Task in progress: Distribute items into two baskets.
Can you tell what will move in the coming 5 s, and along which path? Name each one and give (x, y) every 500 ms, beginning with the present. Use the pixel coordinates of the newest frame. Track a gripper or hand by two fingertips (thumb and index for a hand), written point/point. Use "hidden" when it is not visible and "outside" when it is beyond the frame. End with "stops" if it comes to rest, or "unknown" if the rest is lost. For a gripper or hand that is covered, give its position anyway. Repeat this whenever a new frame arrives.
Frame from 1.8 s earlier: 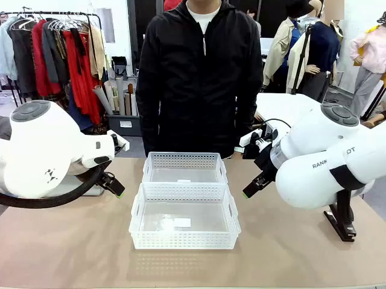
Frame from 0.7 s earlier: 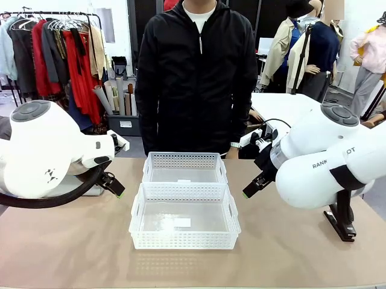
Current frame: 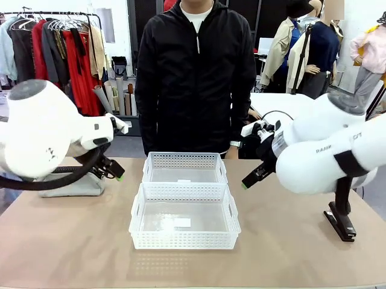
hand on the left: outside outside outside outside (164, 161)/(159, 169) (160, 125)/(158, 131) (123, 132)/(98, 137) (114, 139)/(84, 147) (114, 144)/(85, 152) (114, 144)/(86, 153) (117, 144)/(89, 152)
robot's left gripper: (120, 179)/(100, 167) (105, 156)/(86, 151) (65, 125)/(52, 131) (36, 129)/(24, 137) (7, 122)/outside outside stops
robot's right gripper: (263, 174)/(244, 185) (278, 153)/(260, 158) (307, 139)/(294, 135) (345, 135)/(336, 126) (365, 144)/(359, 133) (377, 147)/(373, 135) stops

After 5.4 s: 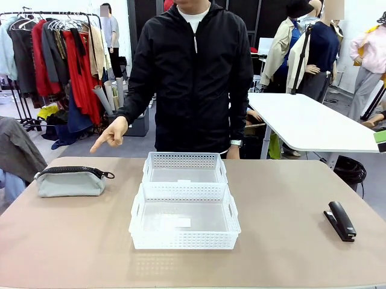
robot's left gripper: outside outside (17, 121)/(7, 129) (33, 130)/(26, 132) (44, 143)/(45, 139) (53, 150)/(58, 141) (58, 159)/(64, 150) (58, 160)/(64, 150) (58, 160)/(65, 150) (60, 166)/(68, 154) (61, 178)/(72, 165)

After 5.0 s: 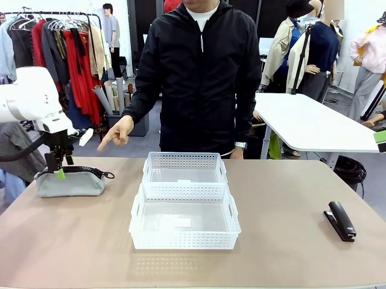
grey zippered pencil pouch: (71, 182) (71, 182) (71, 182) (72, 181) (72, 180) (71, 174) (67, 152) (62, 135) (47, 142) (47, 145) (48, 145)
hand on the left: (124, 143)/(98, 151) (148, 153)/(148, 159) (159, 164)/(154, 171) outside outside outside outside outside outside (159, 164)/(154, 171) (170, 154)/(163, 164)
hand on the right: (230, 164)/(233, 173) (227, 164)/(230, 173) (223, 164)/(227, 173) stops
robot's left gripper: (61, 178)/(72, 165) (67, 186)/(77, 172) (70, 188)/(78, 176) (73, 186)/(76, 182) (74, 184)/(75, 183) (74, 182)/(75, 181) (68, 156)/(69, 155) (66, 140)/(67, 139) (49, 150)/(50, 148) stops

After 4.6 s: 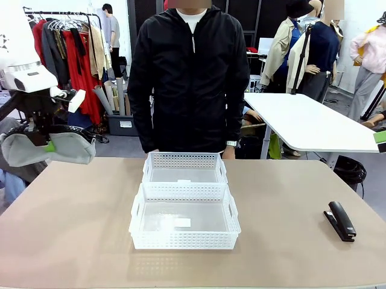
grey zippered pencil pouch: (48, 145) (48, 145) (48, 145) (48, 145) (48, 145) (47, 150) (54, 162) (62, 175) (83, 179) (104, 183) (87, 187)
hand on the left: (159, 164)/(154, 171) (173, 152)/(165, 162) (187, 140)/(176, 152) (195, 133)/(182, 148) (193, 135)/(181, 149) (193, 136)/(180, 150) (195, 139)/(182, 152) (197, 141)/(184, 154) (197, 141)/(185, 155) (198, 141)/(186, 155) (188, 106)/(171, 97)
robot's left gripper: (52, 152)/(52, 150) (51, 151)/(52, 150) (51, 151)/(52, 150) (51, 151)/(52, 150) (51, 151)/(52, 150) (51, 154)/(52, 153) (55, 172)/(56, 171) (66, 181)/(67, 180) (86, 185)/(87, 184) (106, 189)/(107, 187) (119, 195)/(120, 193)

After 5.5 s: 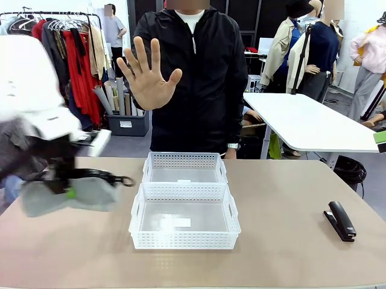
grey zippered pencil pouch: (69, 191) (32, 181) (31, 175) (31, 175) (31, 175) (31, 175) (33, 175) (59, 166) (89, 154) (116, 146) (135, 143)
hand on the left: (179, 70)/(155, 40) (171, 72)/(149, 42) (168, 74)/(145, 45) (170, 78)/(149, 50) (186, 100)/(177, 96) (196, 124)/(183, 139) (195, 129)/(182, 148) (193, 128)/(181, 147) (191, 128)/(180, 146) (190, 128)/(179, 146) (194, 128)/(181, 146)
hand on the right: (224, 166)/(227, 174) (221, 165)/(225, 173) (222, 165)/(226, 173) (225, 165)/(229, 174) (233, 167)/(237, 175) (232, 166)/(236, 174) (225, 163)/(229, 171) (223, 162)/(227, 170) (222, 162)/(226, 170) (221, 162)/(226, 171) (225, 163)/(229, 172)
robot's left gripper: (77, 198)/(78, 196) (30, 187)/(31, 185) (36, 184)/(37, 182) (35, 183)/(36, 182) (35, 183)/(36, 182) (35, 183)/(36, 182) (35, 183)/(37, 182) (58, 171)/(59, 169) (93, 158)/(93, 157) (117, 153)/(118, 152) (137, 151)/(138, 150)

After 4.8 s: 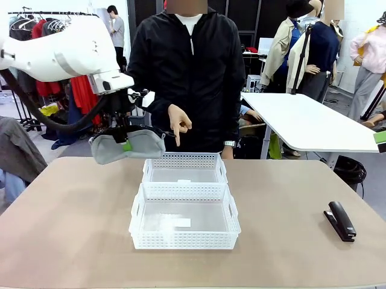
grey zippered pencil pouch: (128, 144) (145, 143) (157, 146) (166, 151) (176, 155) (179, 161) (180, 166) (181, 170) stops
hand on the left: (191, 128)/(179, 146) (198, 128)/(185, 145) (200, 128)/(187, 145) (200, 128)/(188, 145) (200, 128)/(189, 145) (180, 142)/(171, 155) (156, 160)/(149, 168) (149, 167)/(143, 174) (151, 168)/(145, 175) outside outside
hand on the right: (221, 163)/(226, 172) (230, 163)/(234, 172) (232, 164)/(235, 172) (231, 165)/(235, 173) (231, 165)/(235, 174) (234, 165)/(237, 174) (237, 165)/(241, 174) (237, 165)/(241, 174) (234, 166)/(238, 175) stops
robot's left gripper: (129, 151)/(130, 150) (146, 150)/(147, 149) (159, 150)/(159, 149) (168, 152)/(168, 151) (177, 159)/(177, 158) (179, 166)/(179, 165) (180, 173)/(180, 172) (182, 174)/(182, 173) (184, 174)/(184, 168) (183, 164)/(184, 153) (180, 160)/(181, 149)

